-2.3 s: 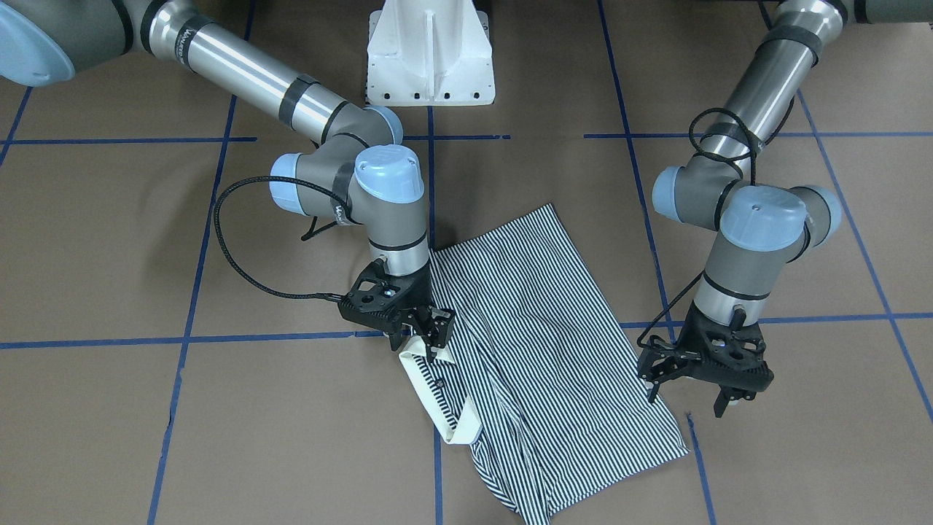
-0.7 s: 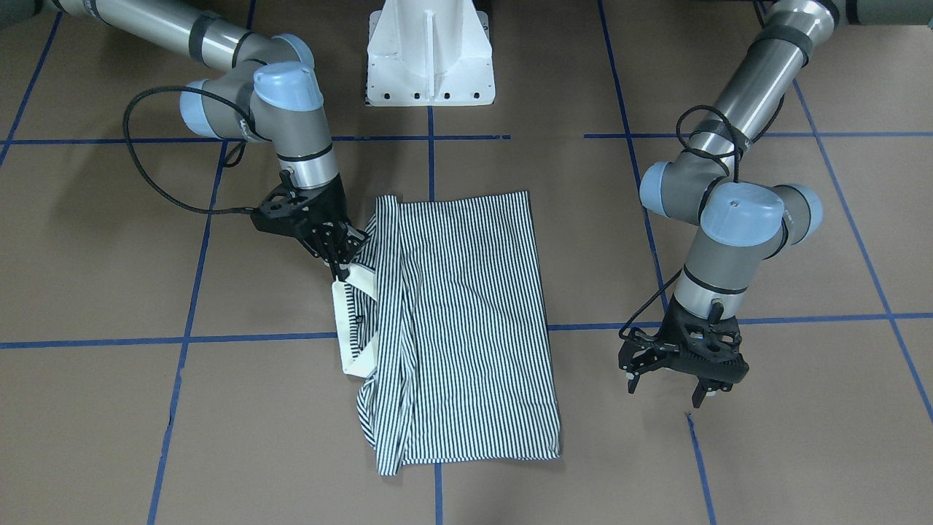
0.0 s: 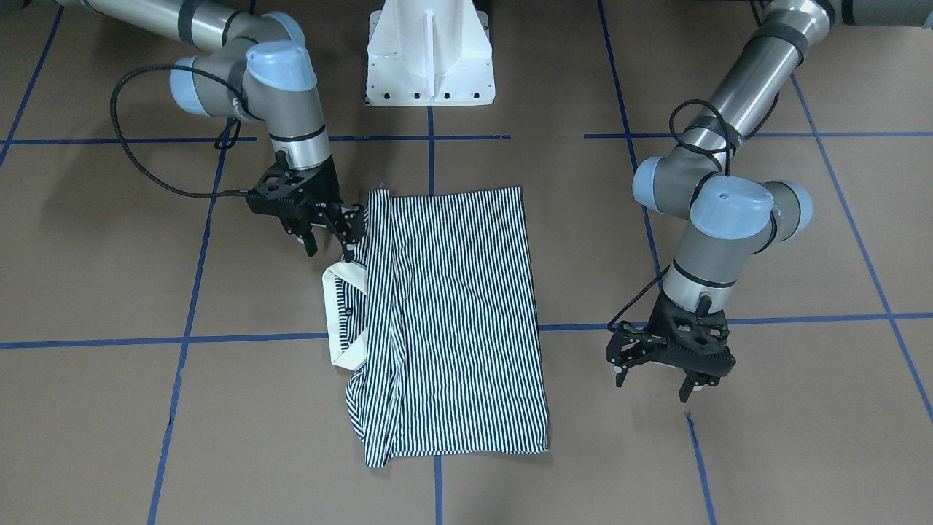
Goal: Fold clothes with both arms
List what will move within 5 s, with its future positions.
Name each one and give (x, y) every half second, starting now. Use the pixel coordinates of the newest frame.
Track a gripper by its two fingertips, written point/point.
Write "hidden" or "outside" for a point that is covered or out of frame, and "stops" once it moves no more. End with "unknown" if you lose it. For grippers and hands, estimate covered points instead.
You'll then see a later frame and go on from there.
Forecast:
robot's left gripper: (679, 398)/(621, 384) (679, 391)/(620, 376) (678, 384)/(620, 368) (679, 382)/(621, 367) (679, 381)/(622, 366) (679, 380)/(621, 366) (676, 380)/(619, 365) (668, 375)/(612, 361) (665, 373)/(609, 359) (664, 373)/(608, 359) (654, 366)/(599, 350)
robot's right gripper: (348, 261)/(318, 257) (376, 211)/(325, 206) (394, 184)/(357, 188) (391, 189)/(371, 194) (395, 194)/(379, 199) (389, 198)/(378, 201) (377, 201)/(377, 201) (334, 193)/(333, 194) (342, 185)/(319, 188) (369, 211)/(317, 217) (376, 245)/(329, 251)

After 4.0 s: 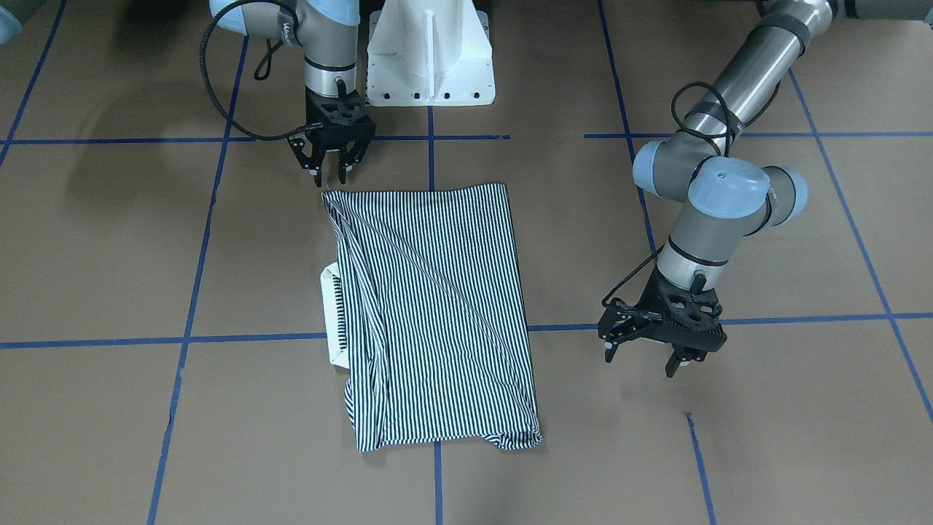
robot's left gripper: (665, 374)/(609, 359) (664, 373)/(608, 359) (654, 366)/(599, 350) (652, 365)/(598, 349) (653, 365)/(598, 349) (652, 365)/(598, 349) (652, 365)/(597, 348) (648, 362)/(593, 345) (641, 355)/(588, 338) stops
robot's right gripper: (341, 184)/(320, 187) (366, 208)/(315, 214) (376, 244)/(329, 250) (365, 255)/(326, 260) (345, 264)/(312, 270) (293, 284)/(258, 291) (314, 280)/(259, 290) (380, 305)/(324, 313) (385, 324)/(333, 332) (352, 347)/(309, 356) (271, 391)/(221, 403)

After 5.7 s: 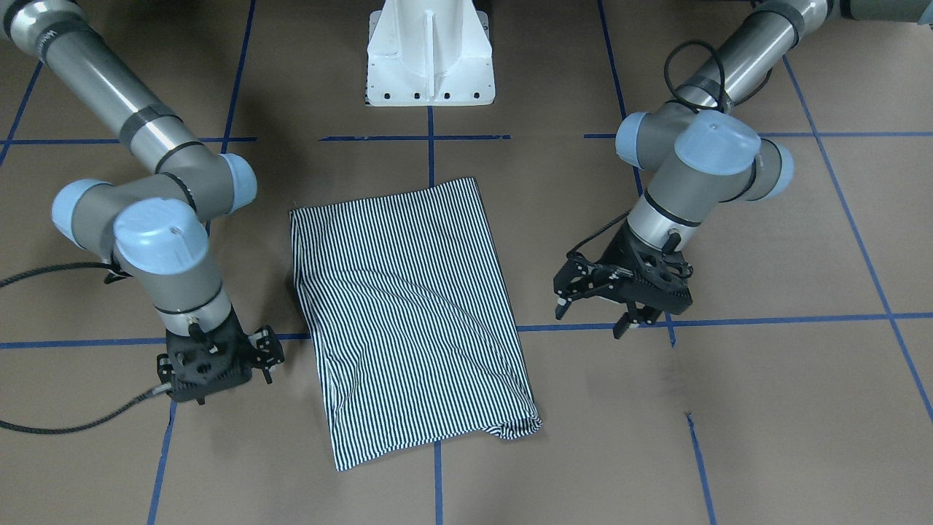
striped shirt with white collar: (413, 322) (413, 322) (413, 322) (413, 322) (413, 322) (413, 322) (413, 322) (417, 317) (421, 313) (425, 308) (428, 304)
robot's left gripper: (613, 335)/(560, 317) (554, 256)/(507, 242) (512, 206)/(471, 202) (486, 196)/(463, 197) (480, 193)/(458, 194) (478, 191)/(457, 192) (475, 190)/(455, 191) (464, 188)/(460, 189) (466, 188)/(465, 188) (492, 178)/(491, 178) (498, 166)/(497, 166)
robot's right gripper: (267, 382)/(205, 400) (260, 310)/(211, 321) (255, 261)/(219, 266) (277, 256)/(241, 257) (277, 256)/(241, 256) (277, 256)/(241, 256) (276, 256)/(241, 256) (276, 256)/(240, 257) (283, 252)/(248, 252) (329, 205)/(295, 202) (384, 178)/(354, 169)

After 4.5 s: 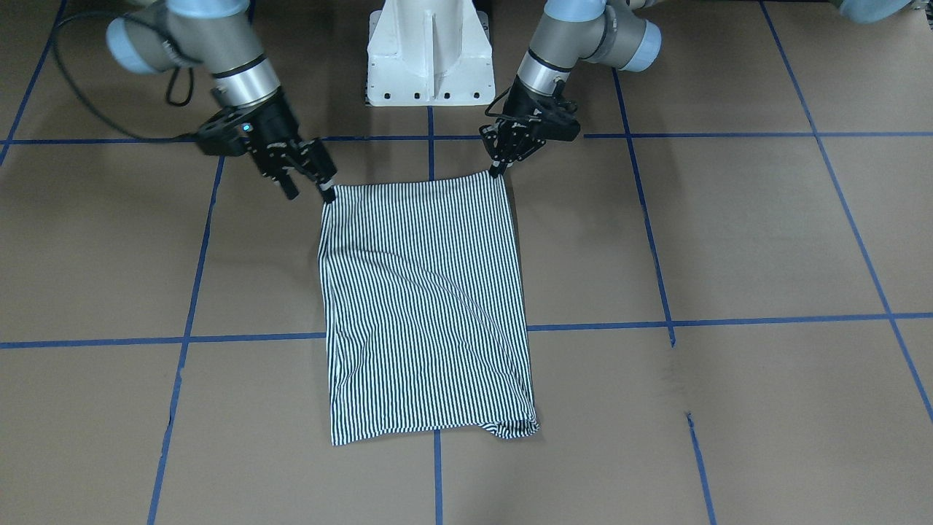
striped shirt with white collar: (426, 308) (429, 304) (431, 301) (433, 299) (433, 298) (433, 298) (433, 296) (433, 294) (434, 290) (436, 255) (439, 218)
robot's left gripper: (494, 177)/(493, 177) (498, 166)/(497, 166) (497, 165)/(496, 165) (496, 164)/(495, 164) (495, 163)/(494, 163) (495, 163)/(494, 162) (494, 162)/(493, 162) (494, 162)/(493, 161) (492, 160)/(491, 160) (488, 131)/(487, 131) (494, 60)/(493, 60)
robot's right gripper: (334, 202)/(300, 198) (385, 178)/(355, 169) (391, 188)/(357, 176) (389, 202)/(358, 189) (386, 205)/(359, 194) (385, 206)/(359, 195) (386, 203)/(360, 193) (380, 200)/(368, 195) (379, 195)/(377, 194) (384, 160)/(382, 159) (376, 112)/(373, 111)

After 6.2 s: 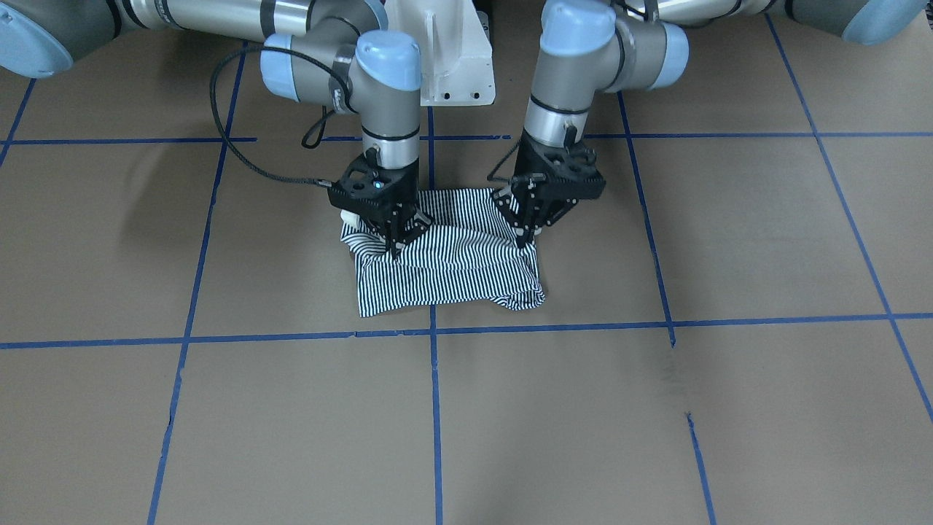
striped shirt with white collar: (446, 252) (448, 257) (449, 260) (449, 260) (448, 262) (447, 266) stops
robot's left gripper: (523, 244)/(521, 244) (534, 279)/(533, 279) (549, 279)/(522, 277) (584, 280)/(530, 270) (586, 280)/(531, 270) (585, 278)/(531, 269) (585, 278)/(531, 269) (556, 264)/(505, 259) (553, 281)/(504, 279) (586, 318)/(535, 316) (624, 343)/(569, 335)
robot's right gripper: (396, 256)/(394, 255) (405, 290)/(403, 289) (429, 294)/(397, 286) (452, 263)/(400, 256) (442, 262)/(392, 258) (412, 328)/(359, 321) (354, 382)/(292, 381) (349, 370)/(285, 372) (350, 361)/(285, 365) stops

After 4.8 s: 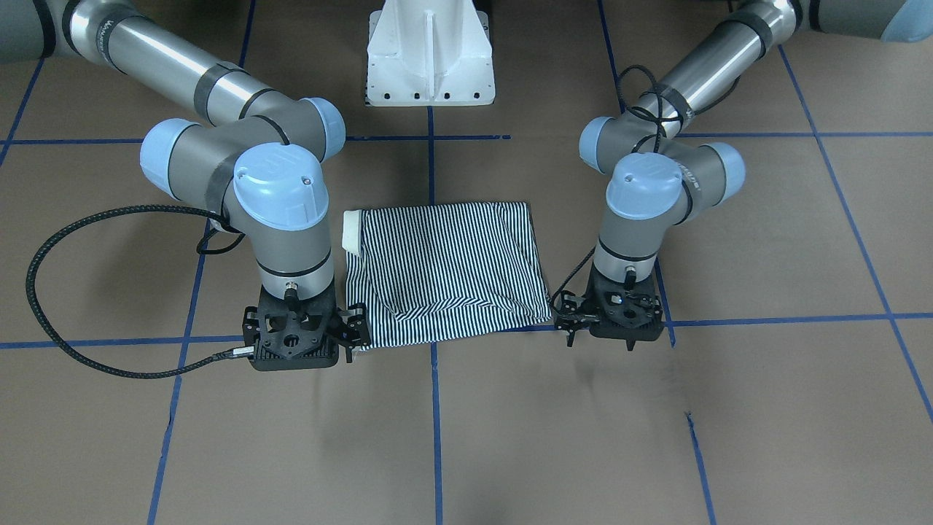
striped shirt with white collar: (446, 273) (446, 273) (446, 273) (446, 273) (446, 273) (446, 273) (452, 270) (463, 264) stops
robot's left gripper: (624, 345)/(569, 341) (608, 297)/(554, 283) (549, 223)/(511, 215) (524, 212)/(507, 210) (528, 216)/(511, 214) (529, 219)/(514, 217) (528, 217)/(527, 217) (548, 208)/(548, 208) (575, 205)/(546, 198) (687, 213)/(633, 195) (850, 218)/(786, 196)
robot's right gripper: (348, 359)/(283, 362) (342, 354)/(277, 358) (338, 350)/(274, 354) (340, 349)/(275, 352) (341, 347)/(277, 351) (341, 347)/(277, 350) (337, 347)/(274, 350) (333, 348)/(270, 353) (304, 334)/(242, 341) (150, 293)/(80, 308) outside

